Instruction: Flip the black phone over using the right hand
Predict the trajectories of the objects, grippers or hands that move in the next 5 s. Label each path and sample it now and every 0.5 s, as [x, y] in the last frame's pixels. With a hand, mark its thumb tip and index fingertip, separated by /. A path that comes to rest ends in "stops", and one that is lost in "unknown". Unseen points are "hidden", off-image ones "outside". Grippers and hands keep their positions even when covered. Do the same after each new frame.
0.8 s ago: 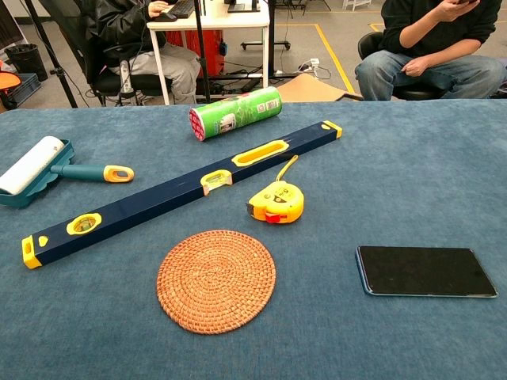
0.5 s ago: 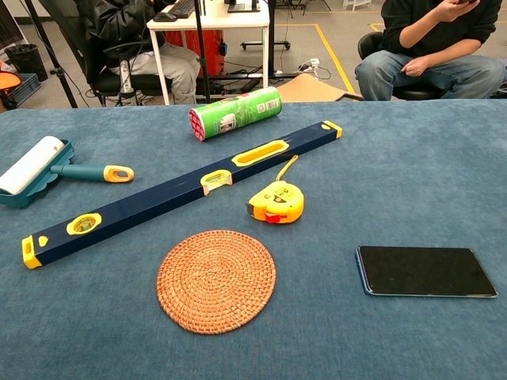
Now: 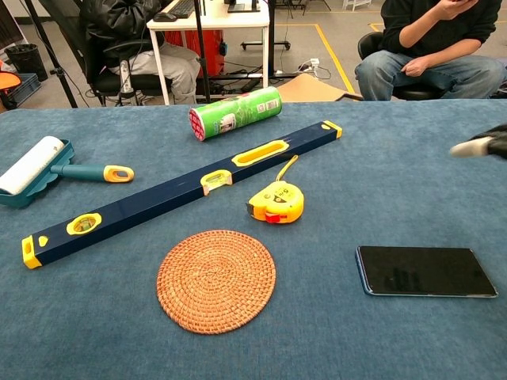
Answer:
black phone with light blue back: [425, 272] [425, 272] [425, 272] [429, 273] [427, 273] [407, 244] [383, 201] [381, 162] [375, 186] [386, 212] [393, 231]
right robot hand: [505, 230]/[452, 151] [382, 293]/[314, 226] [394, 295]/[334, 236] [414, 302]/[358, 244] [413, 303]/[362, 244] [392, 269]/[353, 204] [370, 212]/[348, 144] [380, 142]/[386, 109] [381, 157]/[391, 147] [395, 167]/[401, 156] [442, 133]/[445, 123]

